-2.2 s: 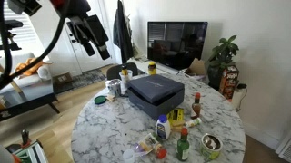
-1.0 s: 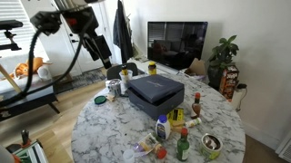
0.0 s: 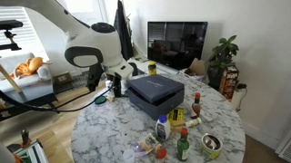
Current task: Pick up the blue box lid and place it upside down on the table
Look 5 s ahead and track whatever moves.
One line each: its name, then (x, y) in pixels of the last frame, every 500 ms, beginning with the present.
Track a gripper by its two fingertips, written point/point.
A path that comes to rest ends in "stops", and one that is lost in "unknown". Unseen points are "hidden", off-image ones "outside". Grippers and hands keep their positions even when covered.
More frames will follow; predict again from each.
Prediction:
gripper: (120, 97)/(119, 84) (121, 94)/(121, 80) (125, 94)/(124, 81) (134, 96)/(133, 83) (141, 98)/(140, 85) (143, 98)/(143, 85) (143, 98)/(144, 85) (144, 97)/(146, 84) (146, 94)/(147, 85) (146, 87)/(147, 85) (145, 92)/(146, 85)

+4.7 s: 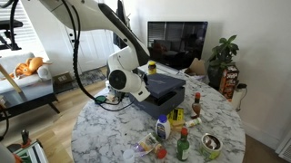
blue box lid: (158, 84) (158, 84) (158, 84) (158, 84) (158, 84) (158, 84) (158, 84) (159, 83) (157, 79) (149, 72) (134, 65)
gripper: (146, 89)/(147, 85) (143, 95)/(144, 84) (144, 95)/(146, 82) (147, 95)/(149, 83) (149, 95)/(151, 84) (151, 95)/(153, 85) (151, 95)/(153, 85) (154, 90)/(155, 85) (154, 80)/(154, 80) (145, 68)/(145, 68) (131, 55)/(131, 55)

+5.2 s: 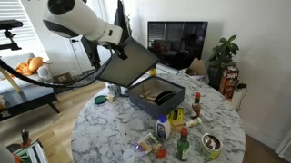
blue box lid: (128, 63) (117, 70) (115, 72) (112, 75) (107, 86) (107, 96) (106, 100) (104, 101) (105, 102) (104, 107) (103, 113)
gripper: (124, 53)/(124, 53) (115, 58)/(115, 58) (113, 55)/(113, 55) (111, 58)/(111, 58) (105, 68)/(105, 68) (104, 77)/(104, 77) (101, 85)/(101, 85) (100, 87)/(99, 87) (99, 92)/(94, 93) (101, 91)/(88, 95) (103, 94)/(88, 98)

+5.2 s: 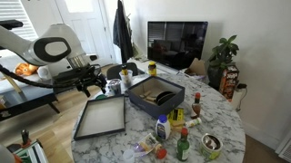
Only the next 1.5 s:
gripper: (105, 94)/(90, 97) (107, 83)/(93, 82) (95, 60)/(81, 57) (89, 52)/(75, 49)

